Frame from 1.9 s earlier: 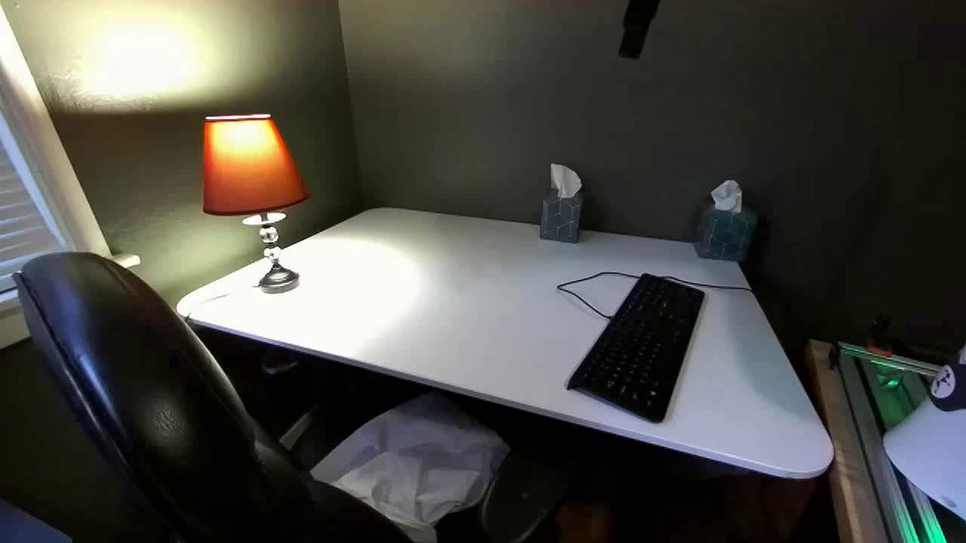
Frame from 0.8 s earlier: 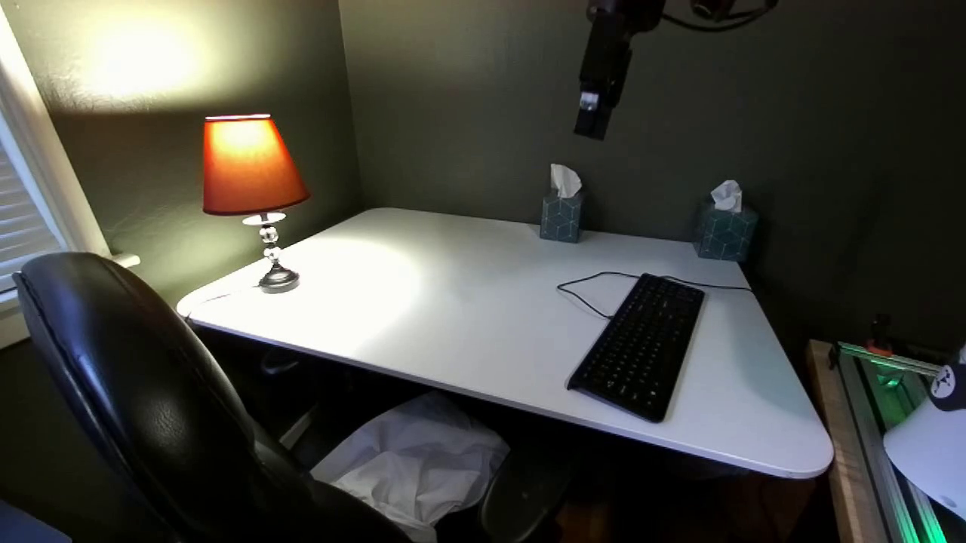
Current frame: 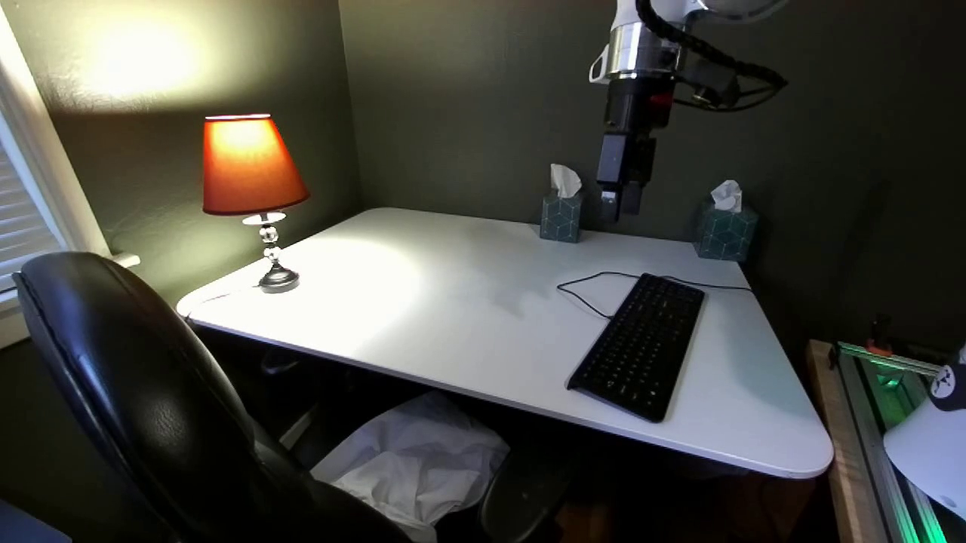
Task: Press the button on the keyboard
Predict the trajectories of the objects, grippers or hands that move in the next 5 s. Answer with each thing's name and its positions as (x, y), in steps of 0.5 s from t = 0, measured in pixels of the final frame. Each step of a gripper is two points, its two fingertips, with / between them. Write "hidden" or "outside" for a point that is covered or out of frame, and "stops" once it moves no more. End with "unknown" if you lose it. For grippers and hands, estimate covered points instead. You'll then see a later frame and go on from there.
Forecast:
gripper: (629, 214)/(611, 222) (635, 229)/(619, 244) (635, 231)/(619, 247) (641, 258)/(624, 278) (637, 292)/(621, 316) (635, 318)/(624, 339) (630, 341)/(628, 347) (628, 348)/(628, 349) stops

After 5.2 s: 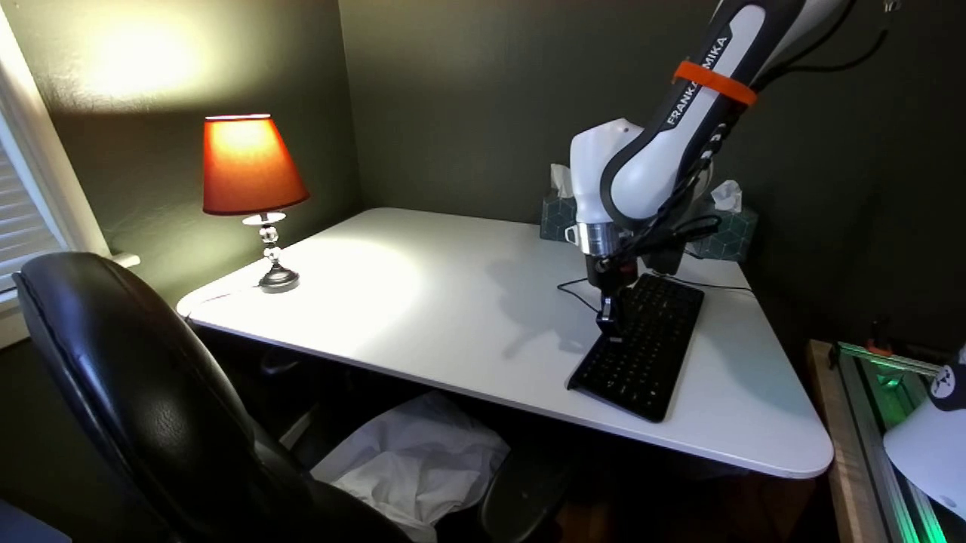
gripper: (620, 352)/(620, 352) (616, 353)/(616, 353) (612, 353)/(612, 353) (611, 354)/(611, 354) (611, 354)/(611, 354) (611, 354)/(611, 354) (611, 353)/(611, 353) (607, 346)/(607, 346) (606, 334)/(601, 343) (614, 316)/(601, 337) (626, 305)/(615, 329)

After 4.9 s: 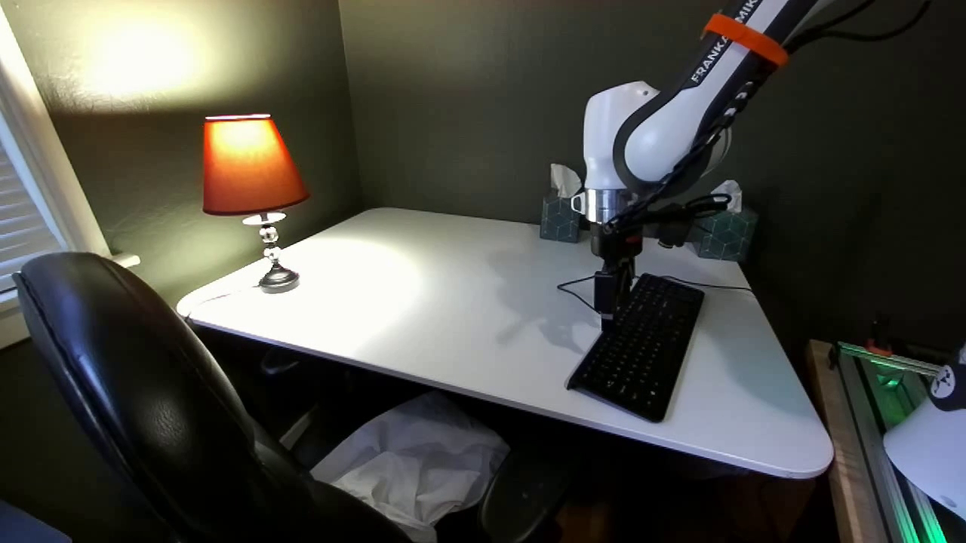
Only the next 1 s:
gripper: (622, 307)/(610, 331) (642, 299)/(631, 324) (652, 290)/(642, 315)

